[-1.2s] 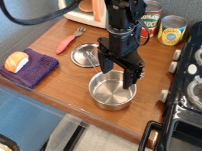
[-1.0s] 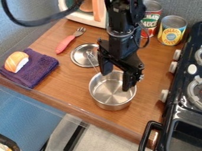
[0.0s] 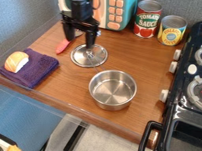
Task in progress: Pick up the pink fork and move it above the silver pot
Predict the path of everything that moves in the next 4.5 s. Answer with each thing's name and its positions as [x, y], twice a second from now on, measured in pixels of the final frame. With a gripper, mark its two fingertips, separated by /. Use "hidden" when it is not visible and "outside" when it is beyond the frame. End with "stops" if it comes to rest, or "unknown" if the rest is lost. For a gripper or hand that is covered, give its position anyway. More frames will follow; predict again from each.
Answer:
pink-handled fork: [70, 40] [70, 40] [70, 40] [70, 40] [69, 40] [69, 33] [84, 22] [116, 33] [135, 49] [140, 54]
black robot gripper: [70, 40]/[89, 48] [65, 40]/[84, 47] [60, 40]/[79, 46] [55, 40]/[74, 45] [57, 42]/[70, 46] [58, 36]/[68, 39] [74, 26]/[84, 29] [107, 37]/[117, 41] [124, 53]/[137, 58] [126, 56]/[144, 63]

